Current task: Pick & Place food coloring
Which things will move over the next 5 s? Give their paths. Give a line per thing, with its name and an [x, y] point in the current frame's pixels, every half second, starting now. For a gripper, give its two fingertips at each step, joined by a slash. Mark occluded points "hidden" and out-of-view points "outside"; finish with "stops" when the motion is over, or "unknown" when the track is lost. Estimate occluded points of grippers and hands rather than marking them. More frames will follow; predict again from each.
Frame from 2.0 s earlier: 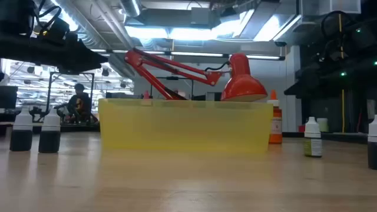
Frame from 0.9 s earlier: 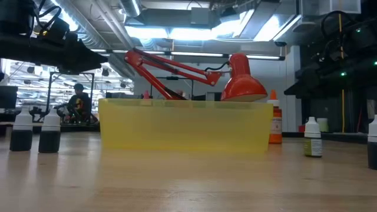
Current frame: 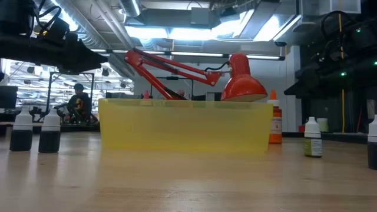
robot's right gripper: [286, 96]/[299, 100] [286, 96]/[299, 100] [286, 96]/[299, 101] [286, 96]/[299, 100] [286, 96]/[299, 101] [286, 94]/[300, 103] [285, 89]/[299, 106] [286, 89]/[300, 105] [293, 46]/[309, 58] [297, 12]/[317, 21] [287, 10]/[310, 12]

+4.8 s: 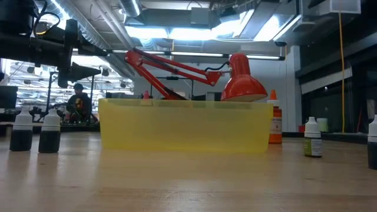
robot's right gripper: [292, 4]/[314, 9] [285, 23]/[309, 20] [276, 52]/[300, 48] [269, 89]/[293, 87] [267, 109]/[291, 107] [266, 123]/[290, 120] [265, 134]/[290, 133] [266, 134]/[286, 133] [271, 134]/[281, 133] [275, 133]/[279, 133] [271, 110]/[274, 110]

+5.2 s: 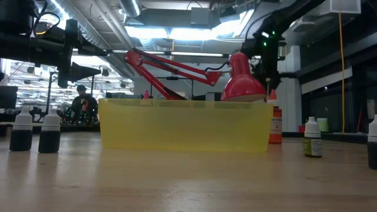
translucent yellow plastic bin: [186, 125] [186, 125] [186, 125] [186, 125] [186, 125] [186, 125] [186, 125] [186, 125] [186, 125] [191, 125] [198, 125]
dark food coloring bottle with white cap: [267, 98] [254, 74] [238, 53] [222, 31] [203, 28] [198, 53] [216, 91] [236, 118] [246, 132] [252, 134] [258, 133]
robot's right gripper: [267, 99]/[270, 99] [257, 73]/[260, 73] [255, 44]/[258, 45] [231, 16]/[234, 18] [202, 25]/[204, 27] [195, 51]/[197, 54] [214, 89]/[215, 91] [237, 117]/[237, 118] [242, 132]/[241, 132] [245, 136]/[244, 135] [246, 126]/[243, 126]

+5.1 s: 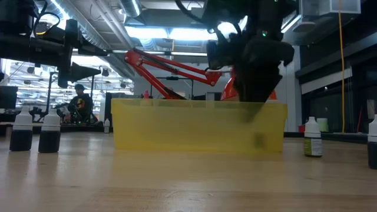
dark food coloring bottle with white cap: hidden hidden hidden hidden hidden hidden hidden hidden [357, 95] [319, 54] [261, 53]
robot's right gripper: [244, 121]/[241, 122] [209, 58]/[213, 65] [205, 33]/[222, 43] [268, 48]/[288, 57] [332, 86]/[352, 93] [358, 126]/outside [366, 141]/outside outside outside [329, 48]/[328, 51] [256, 46]/[256, 49]

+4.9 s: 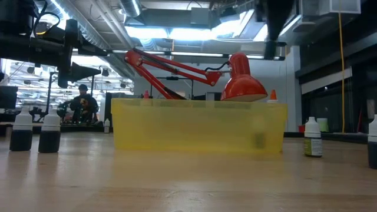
dark food coloring bottle with white cap: [270, 46] [236, 72] [232, 110] [238, 122] [243, 131] [246, 134] stops
robot's right gripper: [271, 41]/[270, 44] [236, 72]/[236, 74] [232, 109]/[232, 109] [240, 126]/[240, 125] [243, 127]/[241, 126] [244, 119]/[243, 118] [244, 77]/[248, 82] [284, 56]/[302, 65] [371, 88]/outside outside outside

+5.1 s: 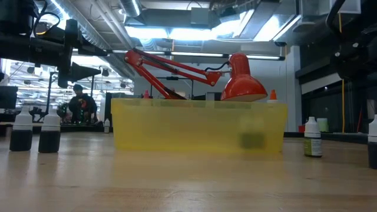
food coloring bottle with white label: hidden hidden hidden [278, 55] [232, 78] [232, 112] [232, 133] stops
robot's right gripper: outside outside [372, 69]/[370, 70] [268, 50]/[268, 53] [224, 80]/[225, 81] [222, 119]/[223, 118] [228, 134]/[229, 132] [228, 131]/[229, 129] [224, 106]/[226, 106] [225, 54]/[232, 60] [274, 27]/[294, 44]

